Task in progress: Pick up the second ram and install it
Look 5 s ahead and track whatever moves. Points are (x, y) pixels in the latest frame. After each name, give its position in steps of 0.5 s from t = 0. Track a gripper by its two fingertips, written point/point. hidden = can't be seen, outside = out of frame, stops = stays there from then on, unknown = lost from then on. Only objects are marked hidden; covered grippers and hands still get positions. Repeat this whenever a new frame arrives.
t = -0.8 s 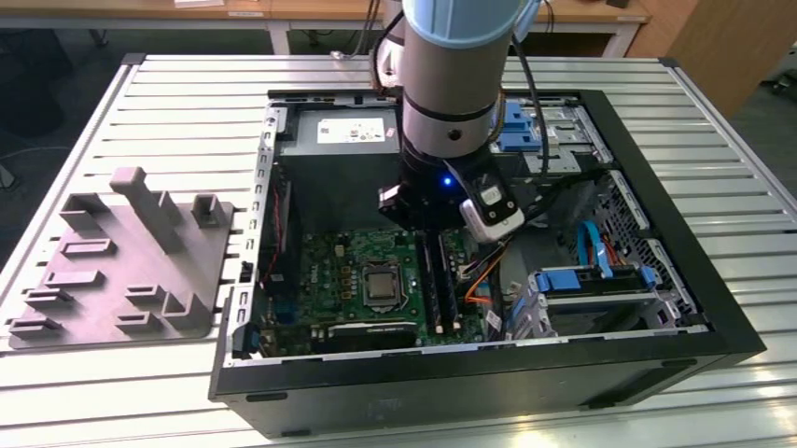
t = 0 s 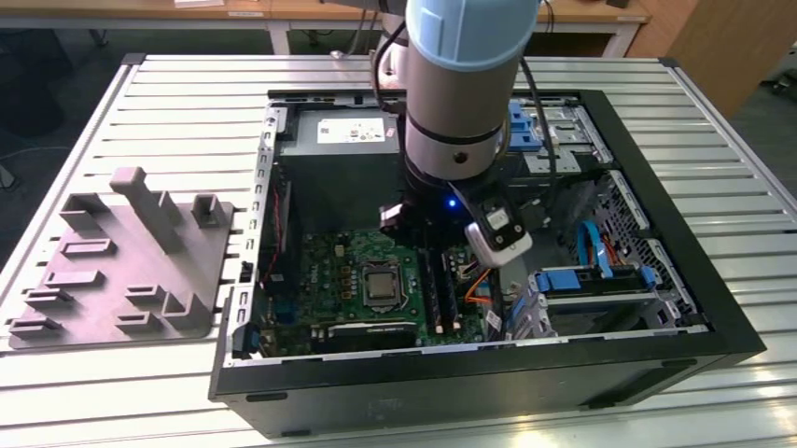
gripper: (437, 263)/(437, 263) (439, 274)/(438, 274) (440, 283)/(440, 283) (441, 291)/(441, 291) (442, 296)/(442, 296) (442, 300)/(442, 300) stops

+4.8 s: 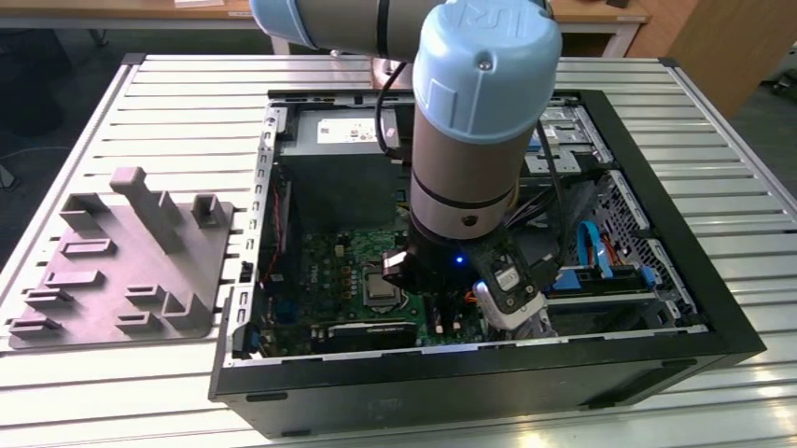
gripper: (441, 305)/(441, 305) (441, 305)/(441, 305) (441, 306)/(441, 306) (441, 306)/(441, 306) (441, 307)/(441, 307) (441, 304)/(441, 305) (443, 299)/(443, 299) (444, 296)/(444, 296) (443, 293)/(443, 293) (442, 285)/(441, 285) (440, 276)/(440, 276)

